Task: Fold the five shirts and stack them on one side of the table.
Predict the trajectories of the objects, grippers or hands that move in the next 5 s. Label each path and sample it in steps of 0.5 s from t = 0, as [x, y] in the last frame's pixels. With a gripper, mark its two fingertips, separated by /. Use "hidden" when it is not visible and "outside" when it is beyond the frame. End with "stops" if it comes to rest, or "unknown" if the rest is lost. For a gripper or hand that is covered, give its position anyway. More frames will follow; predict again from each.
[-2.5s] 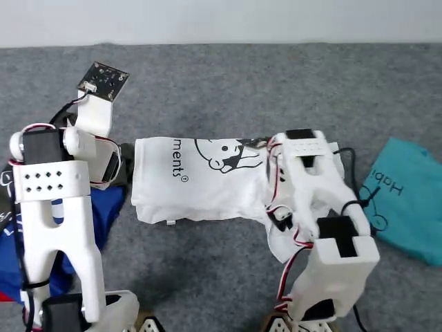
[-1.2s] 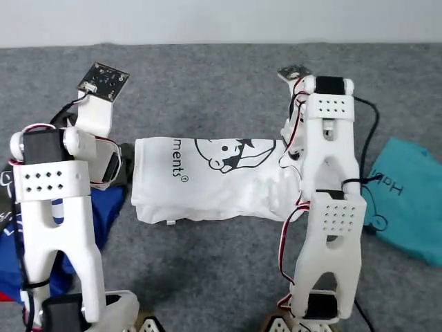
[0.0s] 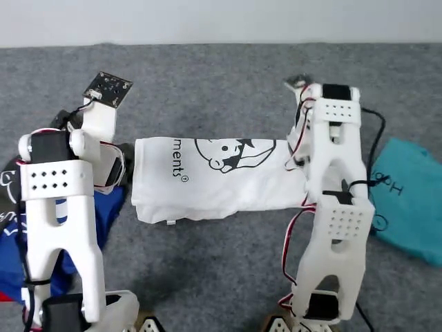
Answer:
white printed T-shirt: [235, 178] [235, 178] [235, 178] [235, 178] [235, 178] [235, 178] [235, 178] [236, 177] [243, 176] [258, 174] [276, 175]
left gripper: [109, 190]/[121, 192] [105, 189]/[117, 192] [101, 188]/[114, 191] [110, 184]/[128, 186] [119, 179]/[141, 182] [127, 177]/[153, 179] [131, 186]/[158, 187] [143, 185]/[161, 186] [162, 170]/[169, 171] [197, 151]/[203, 153] [256, 153]/[261, 156]
right gripper: [303, 169]/[314, 166] [300, 176]/[316, 171] [298, 183]/[319, 176] [316, 187]/[335, 183] [333, 191]/[351, 190] [349, 195]/[364, 196] [354, 199]/[369, 201] [354, 199]/[369, 201] [360, 201]/[374, 203] [374, 212]/[387, 214] [384, 227]/[396, 230]

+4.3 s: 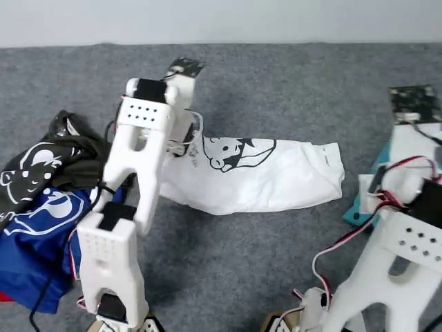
white printed T-shirt: [249, 174] [271, 174] [285, 175] stops
left gripper: [173, 152]/[179, 154] [234, 149]/[240, 151] [288, 158]/[293, 163] [307, 164]/[311, 169] [298, 167]/[305, 173] [289, 170]/[298, 178] [272, 170]/[283, 179] [222, 160]/[233, 166] [171, 149]/[183, 152] [132, 157]/[144, 159] [92, 164]/[105, 166]
right gripper: [368, 203]/[382, 205] [382, 224]/[394, 226] [386, 232]/[399, 234] [386, 232]/[399, 234] [383, 231]/[396, 233] [381, 229]/[393, 231] [374, 224]/[387, 226] [351, 208]/[366, 210] [328, 192]/[345, 193] [323, 172]/[338, 171] [318, 151]/[331, 149]

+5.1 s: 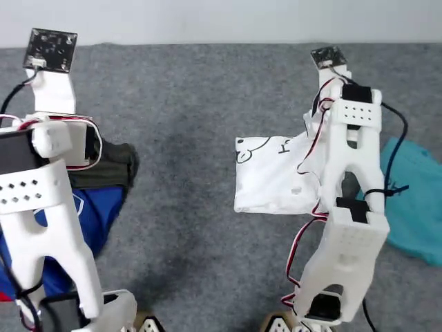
left gripper: [84, 166]/[97, 167] [87, 168]/[100, 170] [88, 169]/[101, 171] [89, 170]/[101, 171] [90, 171]/[102, 172] stops
right gripper: [317, 147]/[330, 145] [315, 159]/[328, 156] [311, 180]/[327, 175] [307, 189]/[325, 184] [306, 187]/[324, 183] [305, 186]/[322, 182] [315, 182]/[330, 178] [327, 178]/[341, 175] [330, 175]/[344, 172] [319, 173]/[335, 170] [317, 172]/[332, 169]

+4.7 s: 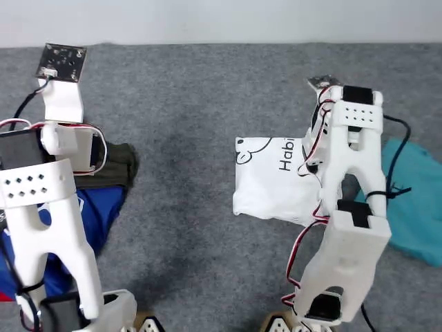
white printed T-shirt: [287, 180] [287, 177] [287, 175] [288, 172] [296, 163] stops
left gripper: [90, 172]/[103, 174] [91, 174]/[104, 175] [92, 175]/[105, 177] [93, 176]/[105, 177] [93, 176]/[105, 177] [93, 176]/[105, 177] [91, 183]/[103, 185] [89, 193]/[101, 194] [87, 202]/[98, 203] stops
right gripper: [314, 173]/[331, 169] [319, 171]/[332, 168] [324, 169]/[333, 167] [325, 166]/[333, 164] [337, 153]/[344, 151] [336, 151]/[348, 150] [317, 162]/[331, 160] [293, 175]/[310, 171] [269, 188]/[289, 182] [291, 180]/[310, 175] [312, 172]/[331, 169]

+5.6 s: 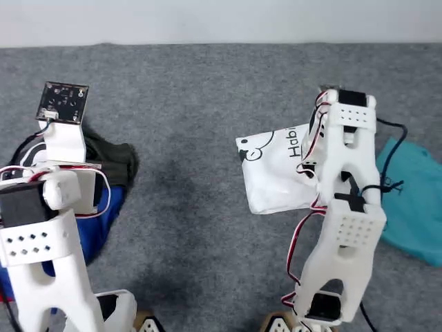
white printed T-shirt: [294, 166] [293, 166] [289, 161] [280, 159] [276, 161] [276, 162] [276, 162] [276, 161] [276, 159] [278, 158] [301, 153]
right gripper: [310, 178]/[334, 179] [311, 180]/[329, 180] [309, 171]/[321, 168] [306, 160]/[314, 153] [300, 147]/[315, 139] [292, 129]/[316, 129] [278, 140]/[306, 146] [271, 159]/[296, 166] [270, 172]/[291, 179] [274, 171]/[286, 176] [299, 160]/[309, 165]

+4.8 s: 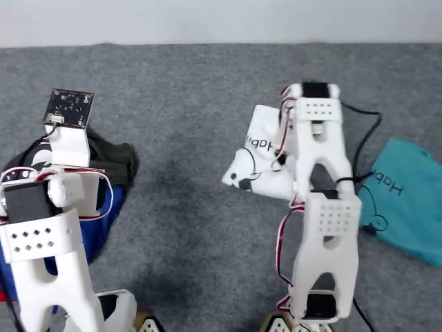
white printed T-shirt: [285, 155] [325, 149] [388, 160] [407, 174] [404, 181] [400, 188] [398, 191] [397, 192] [397, 192] [397, 190] [398, 188]
right gripper: [283, 164]/[293, 169] [323, 155]/[332, 159] [392, 166]/[400, 172] [420, 181]/[427, 187] [406, 184]/[417, 192] [392, 187]/[408, 197] [373, 194]/[391, 204] [375, 200]/[393, 210] [413, 203]/[428, 214] [407, 198]/[423, 209] [401, 193]/[417, 203]

